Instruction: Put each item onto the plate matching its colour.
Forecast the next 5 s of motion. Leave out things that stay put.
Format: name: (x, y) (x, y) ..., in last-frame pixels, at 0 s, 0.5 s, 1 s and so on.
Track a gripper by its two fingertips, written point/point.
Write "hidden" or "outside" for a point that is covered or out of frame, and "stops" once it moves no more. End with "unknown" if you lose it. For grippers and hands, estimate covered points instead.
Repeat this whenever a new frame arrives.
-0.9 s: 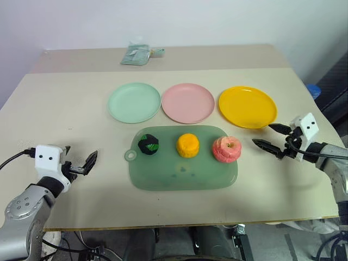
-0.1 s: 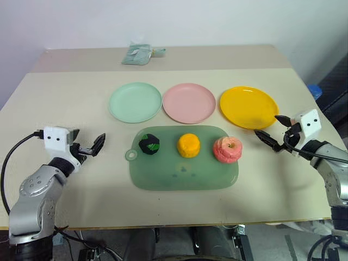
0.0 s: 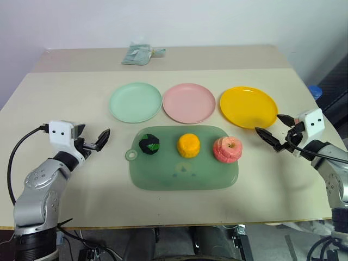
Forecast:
dark green and black ball: (149, 144) (145, 133) (142, 123) (130, 101) (130, 103) stops
yellow-orange fruit: (188, 145) (188, 145) (188, 145) (188, 145) (188, 145) (192, 140) (197, 119) (219, 113) (241, 110) stops
pink-red apple: (227, 150) (227, 150) (227, 150) (227, 150) hidden (230, 149) (231, 149) (233, 148) stops
left gripper: (85, 125)/(110, 129) (106, 119)/(125, 125) (126, 113)/(140, 121) (130, 98)/(140, 107) (131, 119)/(143, 135) (137, 143)/(149, 166) (148, 154)/(162, 178) (151, 158)/(167, 182) (154, 156)/(170, 180) (155, 153)/(170, 177) (155, 149)/(171, 173)
right gripper: (254, 127)/(276, 115) (248, 139)/(267, 123) (242, 151)/(257, 131) (227, 159)/(238, 135) (198, 152)/(211, 128) (182, 148)/(196, 127) (190, 128)/(206, 112) (207, 129)/(223, 111) (228, 141)/(242, 120) (230, 142)/(237, 131) (230, 152)/(241, 134)

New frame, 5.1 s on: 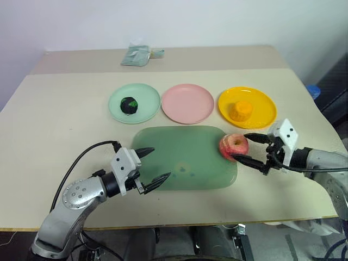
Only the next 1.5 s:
pink-red apple: (234, 147) (232, 141) (194, 103) (196, 104)
left gripper: (155, 148)/(171, 172) (155, 154)/(171, 178) (144, 149)/(162, 169) (114, 147)/(135, 163)
right gripper: (230, 154)/(243, 135) (228, 147)/(239, 132) (187, 105)/(200, 96) (217, 115)/(233, 97)

